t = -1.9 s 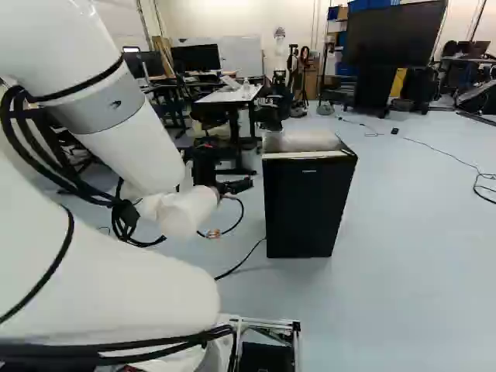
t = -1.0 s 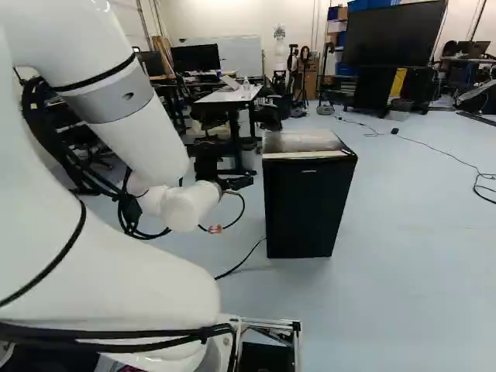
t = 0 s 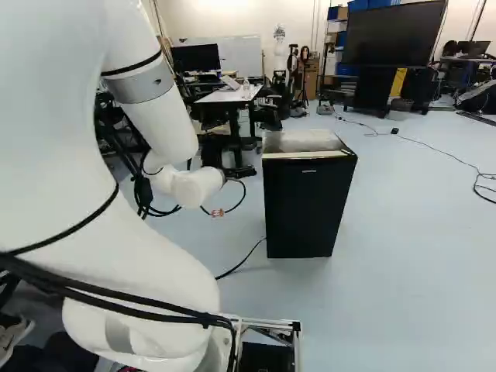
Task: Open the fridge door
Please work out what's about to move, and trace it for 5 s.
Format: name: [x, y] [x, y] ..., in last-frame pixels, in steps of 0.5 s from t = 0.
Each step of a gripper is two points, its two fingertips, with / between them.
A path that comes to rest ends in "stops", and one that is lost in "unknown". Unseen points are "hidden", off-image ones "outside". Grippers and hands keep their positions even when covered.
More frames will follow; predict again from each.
robot's right gripper: [219, 166]/[250, 168] [222, 162]/[252, 165] [227, 158]/[255, 164] [232, 156]/[258, 165] [237, 159]/[260, 172] [242, 167]/[262, 183] [248, 171]/[265, 187] [255, 172]/[270, 190] [258, 167]/[271, 186] [251, 165]/[265, 183] [250, 166]/[265, 181]

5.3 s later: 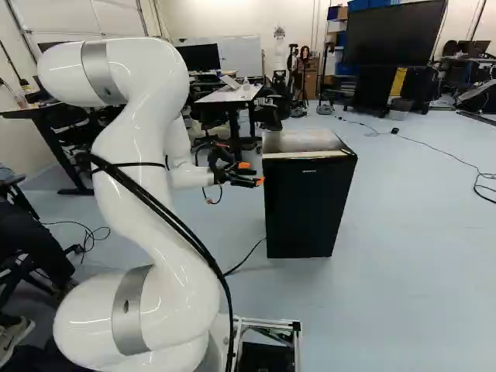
black mini fridge door: [305, 205] [305, 205] [305, 205] [305, 205] [305, 205] [305, 205] [307, 211] [311, 219] [318, 225] [325, 231] [329, 233]
robot's right gripper: [250, 167]/[265, 180] [251, 166]/[266, 179] [254, 165]/[268, 179] [257, 165]/[271, 179] [260, 164]/[274, 179] [264, 164]/[278, 180] [272, 175]/[284, 193] [281, 189]/[289, 210] [291, 210]/[291, 237] [293, 212]/[293, 239] [298, 206]/[297, 234]

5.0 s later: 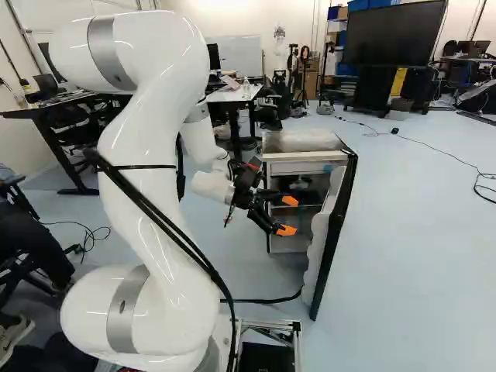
black mini fridge door: [329, 233] [329, 233] [329, 233] [337, 235] [348, 237] [359, 238] stops
robot's right gripper: [298, 206]/[297, 234] [308, 203]/[305, 231] [324, 203]/[318, 232] [343, 202]/[336, 232] [364, 203]/[355, 234] [383, 203]/[374, 235] [379, 200]/[375, 233] [367, 196]/[371, 227] [352, 192]/[364, 221] [349, 192]/[362, 220] [342, 186]/[358, 214]

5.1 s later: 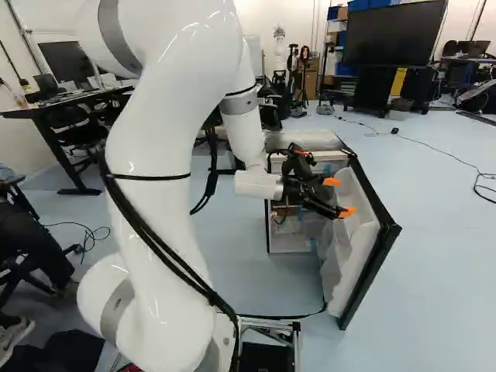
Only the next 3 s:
robot's right gripper: [340, 185]/[357, 212] [325, 175]/[346, 199] [301, 166]/[327, 185] [270, 162]/[299, 175] [244, 166]/[276, 173] [226, 171]/[259, 175] [216, 176]/[250, 177]

